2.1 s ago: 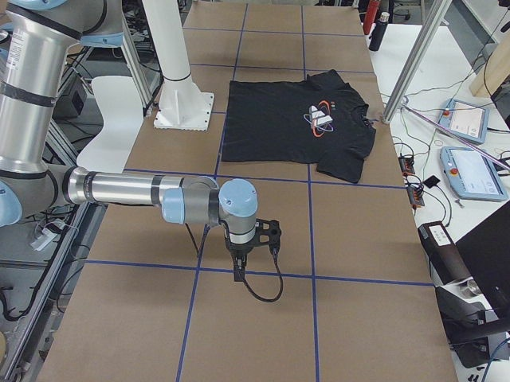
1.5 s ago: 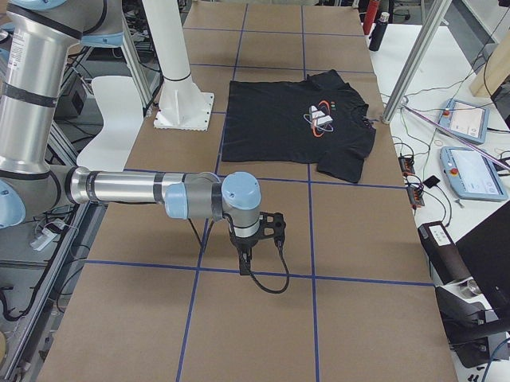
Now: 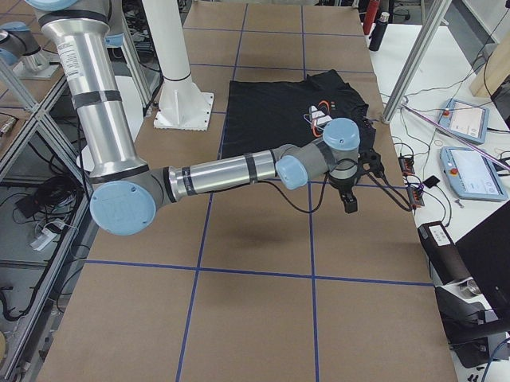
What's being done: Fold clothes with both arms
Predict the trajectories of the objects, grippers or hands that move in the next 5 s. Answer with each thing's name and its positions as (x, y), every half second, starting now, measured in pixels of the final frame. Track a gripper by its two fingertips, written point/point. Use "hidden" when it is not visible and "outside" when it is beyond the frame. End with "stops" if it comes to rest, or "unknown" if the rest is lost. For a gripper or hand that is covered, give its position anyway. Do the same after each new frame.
robot's right gripper: (343, 179)/(352, 201) (357, 153)/(363, 172) (357, 163)/(362, 181) (353, 170)/(358, 185) (354, 176)/(359, 187) (356, 176)/(360, 184) (355, 175)/(358, 183) (356, 180)/(357, 180) (355, 166)/(355, 166) (342, 137)/(342, 137) (336, 124)/(336, 125)

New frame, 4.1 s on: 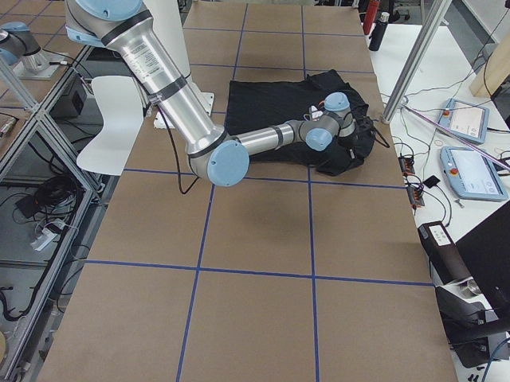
robot's left gripper: outside/(316, 1) outside/(316, 1) outside/(316, 1) outside/(317, 2) (329, 6)/(322, 14) (334, 39)/(331, 46) (338, 56)/(336, 64) (336, 64)/(335, 70) (333, 69)/(333, 73) (333, 71)/(333, 72) (335, 69)/(335, 69)
robot's right gripper: (353, 158)/(353, 159) (339, 131)/(339, 131) (336, 124)/(336, 124) (336, 119)/(336, 124) (343, 111)/(343, 123) (345, 130)/(348, 144) (336, 157)/(342, 175) (334, 163)/(340, 181) stops

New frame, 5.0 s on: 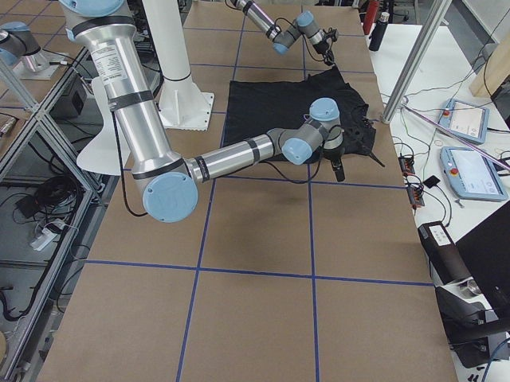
robot's left gripper: (335, 69)/(335, 69) (336, 65)/(336, 65) (334, 79)/(334, 79) (338, 87)/(338, 87) (338, 85)/(339, 87) (326, 70)/(324, 79) (300, 55)/(296, 61) (270, 60)/(266, 65) (243, 68)/(240, 73) (235, 74)/(234, 80) (235, 77)/(234, 83)
robot's right gripper: (334, 161)/(340, 180) (335, 161)/(340, 180) (335, 161)/(340, 180) (334, 161)/(340, 179) (334, 159)/(340, 177) (328, 146)/(332, 165) (295, 139)/(296, 158) (256, 140)/(255, 158) (238, 144)/(236, 161) stops

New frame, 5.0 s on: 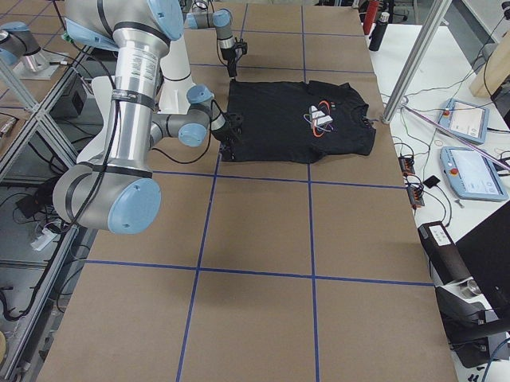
robot's left gripper: (235, 77)/(234, 83) (233, 80)/(232, 86) (233, 82)/(232, 86) (233, 83)/(233, 84) (234, 81)/(234, 82) (235, 80)/(235, 80) (237, 79)/(237, 79) (237, 79)/(237, 79) (237, 78)/(237, 78) (237, 78)/(237, 78) (232, 65)/(232, 65)
robot's right gripper: (237, 143)/(235, 160) (237, 143)/(235, 159) (237, 142)/(235, 159) (237, 142)/(235, 158) (235, 143)/(232, 160) (226, 150)/(223, 166) (225, 153)/(223, 163) (225, 154)/(223, 163) (225, 157)/(224, 160) (224, 157)/(224, 157) (226, 141)/(226, 141)

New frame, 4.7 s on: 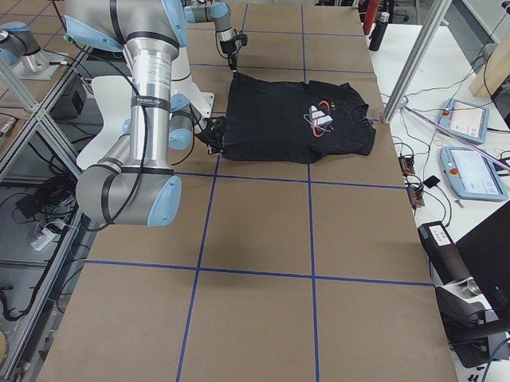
black printed T-shirt: (295, 120) (287, 118) (279, 115) (271, 112) (278, 113) (286, 114) (294, 115) (296, 115) (298, 115) stops
robot's left gripper: (237, 77)/(237, 77) (228, 55)/(228, 56) (222, 43)/(222, 43) (230, 47)/(230, 47) (255, 52)/(255, 52) (276, 50)/(276, 50) (289, 50)/(289, 50) (306, 59)/(306, 59) (320, 65)/(320, 66) (322, 69)/(322, 70) (323, 68)/(322, 70)
robot's right gripper: (225, 153)/(225, 153) (222, 134)/(222, 134) (198, 110)/(197, 110) (212, 105)/(212, 105) (255, 111)/(255, 111) (283, 114)/(283, 114) (303, 117)/(303, 117) (318, 120)/(318, 120) (323, 131)/(323, 131) (325, 142)/(325, 143) (327, 141)/(326, 145)

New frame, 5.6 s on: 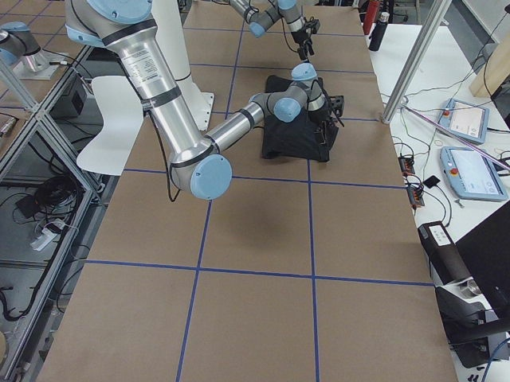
black printed T-shirt: (299, 119) (299, 119) (299, 119) (299, 119) (299, 119) (299, 119) (299, 119) (298, 119) (303, 111) (311, 98) (318, 87)
robot's left gripper: (314, 56)/(310, 65) (290, 67)/(285, 74) (278, 76)/(273, 82) (277, 78)/(273, 84) (276, 79)/(273, 83) (274, 77)/(271, 81) (272, 78)/(271, 80) (269, 80)/(269, 80) (279, 70)/(279, 70) (317, 56)/(317, 56) (344, 52)/(343, 53)
robot's right gripper: (328, 130)/(326, 145) (326, 126)/(324, 142) (326, 126)/(324, 141) (326, 126)/(323, 142) (326, 126)/(323, 142) (325, 127)/(323, 142) (325, 127)/(323, 142) (325, 127)/(322, 142) (323, 126)/(320, 141) (321, 125)/(319, 140) (319, 123)/(317, 138)

